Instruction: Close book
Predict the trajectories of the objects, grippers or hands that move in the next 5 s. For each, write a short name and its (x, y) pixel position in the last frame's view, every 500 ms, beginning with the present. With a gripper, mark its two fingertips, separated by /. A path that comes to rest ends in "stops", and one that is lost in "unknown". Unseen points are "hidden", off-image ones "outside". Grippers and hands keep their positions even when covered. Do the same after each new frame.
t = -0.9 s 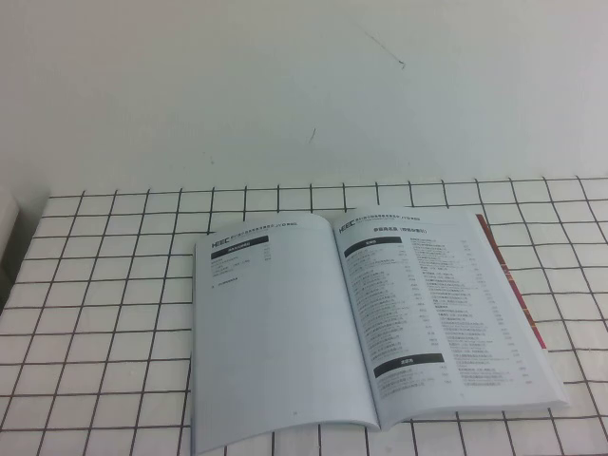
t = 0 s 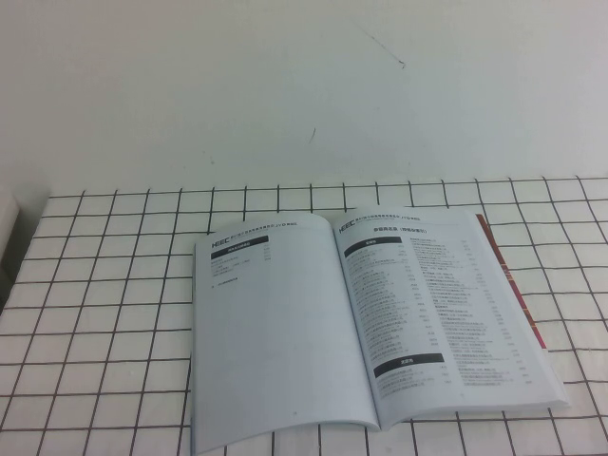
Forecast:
HEEC catalogue book: (363, 325) (363, 325) (363, 325) (363, 325) (363, 325) (363, 325) (363, 325) (364, 325) (371, 324) (389, 317) (422, 300)
left gripper: outside outside outside outside outside (85, 287)/(86, 302) (162, 304)/(162, 319) (195, 318)/(194, 331) (218, 325)/(218, 338) (259, 314)/(260, 327) (305, 254)/(307, 267)
right gripper: outside outside outside outside outside outside (434, 300)/(449, 323) (419, 315)/(429, 331) (411, 322)/(419, 334) (411, 322)/(419, 334) (484, 278)/(495, 296)

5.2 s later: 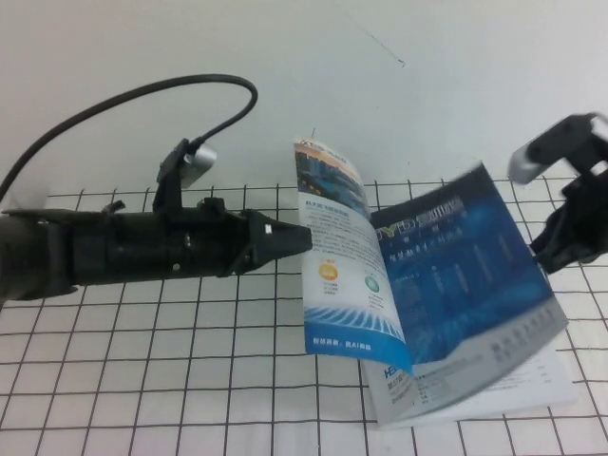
HEEC catalogue book: (429, 296) (454, 314) stops
left gripper: (311, 233)/(312, 245) (313, 137)/(313, 152) (197, 169)/(198, 184) (82, 201)/(83, 215) (38, 215)/(39, 230) (37, 224)/(39, 240) (31, 311)/(37, 322) (22, 444)/(35, 447) outside outside outside

